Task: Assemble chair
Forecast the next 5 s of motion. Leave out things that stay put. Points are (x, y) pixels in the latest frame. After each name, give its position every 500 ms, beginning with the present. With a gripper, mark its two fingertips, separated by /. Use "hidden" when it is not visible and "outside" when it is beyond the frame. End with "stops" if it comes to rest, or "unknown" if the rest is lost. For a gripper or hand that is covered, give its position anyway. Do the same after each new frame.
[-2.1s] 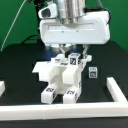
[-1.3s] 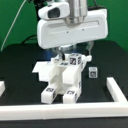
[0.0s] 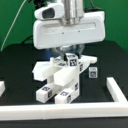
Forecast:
white chair assembly: (63, 76) (62, 76) (63, 76) (64, 75) (67, 75) stops
white cube nut with markers: (72, 61) (69, 61) (69, 60) (69, 60) (69, 61) stops
gripper: (66, 60)/(76, 59) (65, 60)/(75, 60) (67, 59)/(75, 60) (68, 59)/(75, 60) (69, 59)/(75, 60) (66, 58)/(79, 62) (69, 45)/(83, 47) (69, 45)/(84, 47) (83, 36)/(98, 38) (86, 37)/(98, 39) (91, 44)/(104, 48)

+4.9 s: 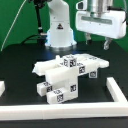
white chair assembly: (67, 75) (67, 75) (67, 75) (67, 75) (67, 75) (67, 75) (67, 75) (67, 75) (65, 76) (63, 76) (62, 77)
gripper: (91, 45)/(104, 48) (92, 47)/(105, 51) (93, 62)/(106, 66) (93, 67)/(106, 71) (93, 68)/(106, 73) (96, 70)/(102, 72) (99, 71)/(99, 71) (99, 70)/(100, 70) (90, 66)/(104, 70) (87, 68)/(103, 72) (87, 68)/(103, 72)

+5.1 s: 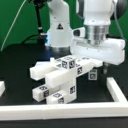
white cube nut with markers: (93, 75) (93, 75) (93, 76) (94, 74) (94, 61) (86, 35) (74, 30) (69, 30) (60, 33) (50, 38) (50, 43)
gripper: (87, 69)/(103, 73) (88, 71)/(103, 76) (92, 73)/(99, 75) (92, 73)/(99, 74) (97, 60)/(103, 61) (87, 31)/(94, 31) (69, 29)/(78, 28) (69, 30)/(78, 29) (55, 28)/(64, 28) (46, 38)/(55, 38) (45, 42)/(54, 42)

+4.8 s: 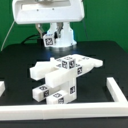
white cube nut with markers: (49, 40) (50, 48) (51, 51) (52, 55) (52, 57) (52, 57) (52, 57) (52, 57) (52, 57) (52, 57) (53, 57)
gripper: (46, 38)/(55, 38) (46, 46)/(55, 46) (48, 50)/(57, 50) (48, 53)/(57, 54) (48, 55)/(57, 55) (43, 54)/(62, 55) (42, 54)/(63, 55) (42, 54)/(63, 55) (41, 54)/(62, 55) (47, 54)/(56, 54) (48, 54)/(56, 55)

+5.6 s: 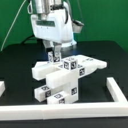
gripper: (51, 54)/(55, 56) (44, 55)/(62, 56) (46, 57)/(67, 54) (51, 56)/(61, 55) (52, 56)/(60, 56) (56, 56)/(59, 57) (50, 56)/(62, 58) (43, 57)/(63, 57) (45, 60)/(64, 59) (51, 60)/(60, 60) (56, 59)/(60, 61)

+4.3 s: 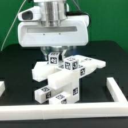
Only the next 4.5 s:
white cube nut with markers: (54, 59) (54, 59) (57, 59) stops
gripper: (50, 60)/(60, 60) (53, 59)/(60, 61) (56, 59)/(61, 62) (45, 59)/(65, 60) (44, 60)/(65, 59) (50, 60)/(59, 60) (52, 59)/(58, 61) (54, 59)/(58, 62) (49, 59)/(66, 61) (46, 60)/(67, 59)

